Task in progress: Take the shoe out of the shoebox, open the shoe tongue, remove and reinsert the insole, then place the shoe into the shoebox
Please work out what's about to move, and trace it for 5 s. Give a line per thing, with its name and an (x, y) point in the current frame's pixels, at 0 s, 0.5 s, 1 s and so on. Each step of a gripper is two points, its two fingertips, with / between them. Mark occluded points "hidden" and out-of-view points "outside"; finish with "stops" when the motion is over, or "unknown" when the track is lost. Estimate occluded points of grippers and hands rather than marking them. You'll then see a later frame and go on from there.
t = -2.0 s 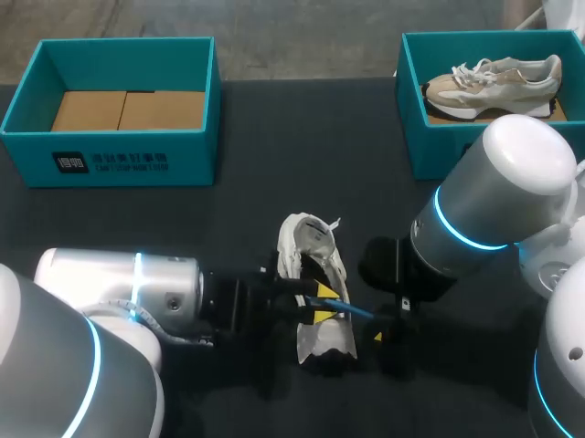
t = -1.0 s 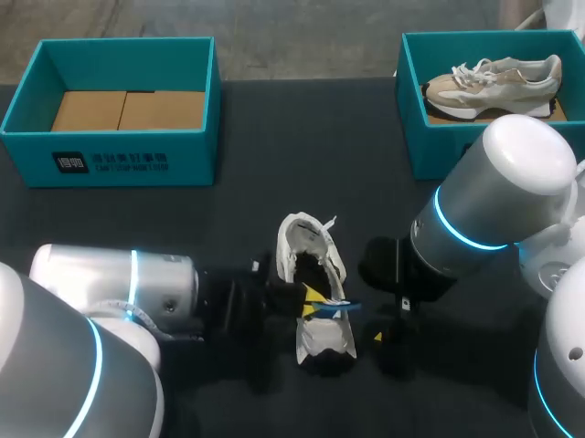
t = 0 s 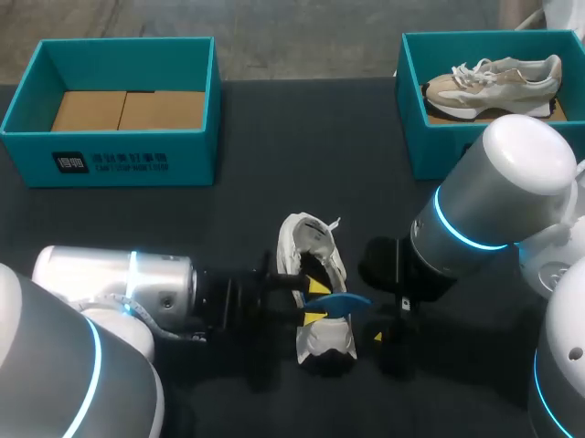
robot's left gripper: (328, 294)/(325, 312) (331, 292)/(328, 311) (340, 291)/(337, 307) (337, 294)/(333, 311) (334, 302)/(330, 318) (337, 307)/(336, 312) (337, 309)/(337, 312) (333, 305)/(333, 309) (334, 300)/(334, 303) (325, 299)/(325, 302) (328, 296)/(327, 299)

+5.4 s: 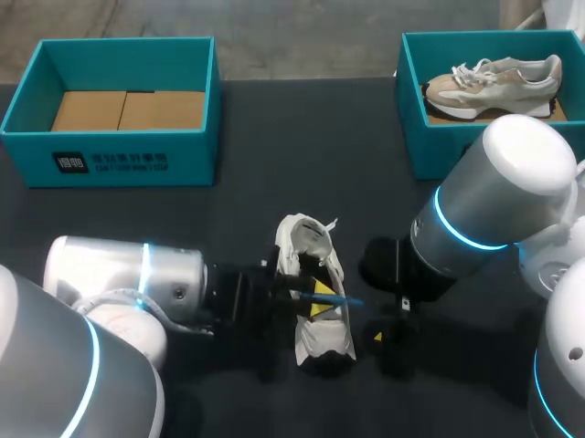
robot's left gripper: (332, 296)/(331, 302) (330, 295)/(327, 309) (332, 305)/(331, 308) (328, 303)/(326, 306) (333, 297)/(329, 310) (330, 302)/(326, 314) (333, 313)/(332, 315) (326, 306)/(325, 308) (321, 304)/(320, 306) (329, 302)/(326, 309) (330, 303)/(327, 315)

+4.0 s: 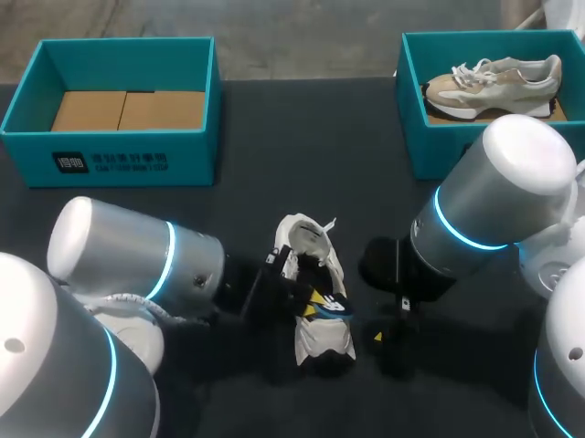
robot's left gripper: (321, 304)/(320, 306) (329, 302)/(326, 309) (330, 303)/(327, 315) (332, 299)/(330, 311) (334, 309)/(334, 312) (322, 298)/(321, 301) (327, 296)/(326, 299) (329, 292)/(326, 309) (327, 303)/(325, 313) (324, 301)/(324, 303) (329, 299)/(327, 308)

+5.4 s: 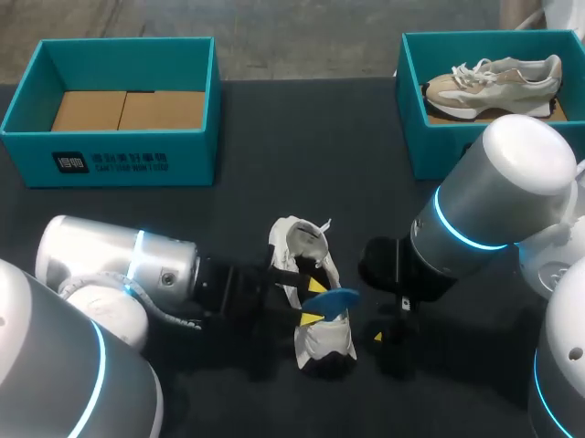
robot's left gripper: (327, 295)/(322, 315) (321, 294)/(316, 314) (330, 294)/(326, 313) (338, 311)/(336, 315) (325, 298)/(324, 301) (335, 295)/(331, 313) (327, 295)/(322, 317) (316, 284)/(309, 305) (303, 268)/(295, 284) (306, 261)/(305, 262) (312, 261)/(311, 261)
robot's right gripper: (382, 338)/(383, 291) (382, 338)/(383, 291) (382, 338)/(383, 291) (382, 338)/(383, 291) (382, 338)/(383, 291) (382, 338)/(383, 291) (382, 338)/(383, 291) (382, 338)/(383, 291) (382, 336)/(383, 290) (423, 325)/(415, 278) (454, 319)/(441, 272)

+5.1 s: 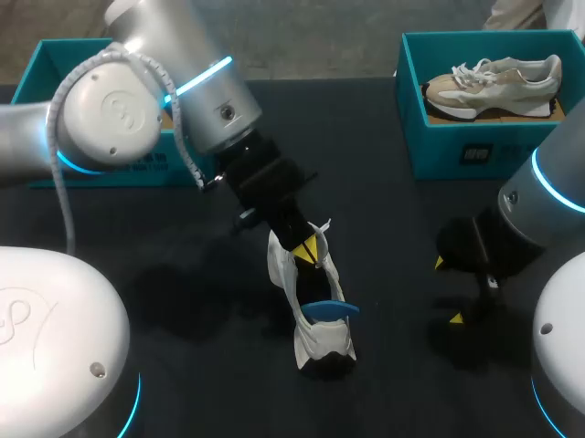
robot's left gripper: (312, 260)/(311, 261) (308, 252)/(307, 253) (314, 267)/(313, 267) (322, 272)/(321, 272) (322, 290)/(321, 290) (322, 308)/(321, 308) (319, 322)/(318, 322) (319, 318)/(318, 318) (314, 287)/(313, 287) (316, 290)/(315, 290) (327, 318)/(326, 318)
robot's right gripper: (455, 319)/(442, 272) (476, 314)/(459, 267) (489, 313)/(470, 266) stops

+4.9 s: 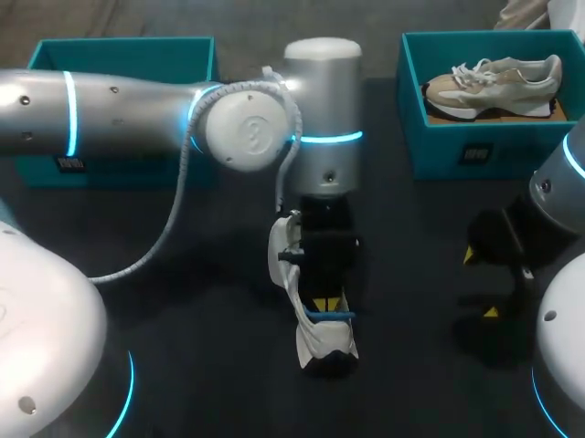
robot's left gripper: (325, 313)/(324, 313) (326, 328)/(325, 328) (322, 296)/(322, 296) (319, 301)/(318, 301) (324, 323)/(323, 323) (329, 312)/(328, 312) (326, 302)/(325, 302) (318, 310)/(318, 310) (327, 314)/(326, 314) (311, 306)/(310, 306) (319, 319)/(318, 319)

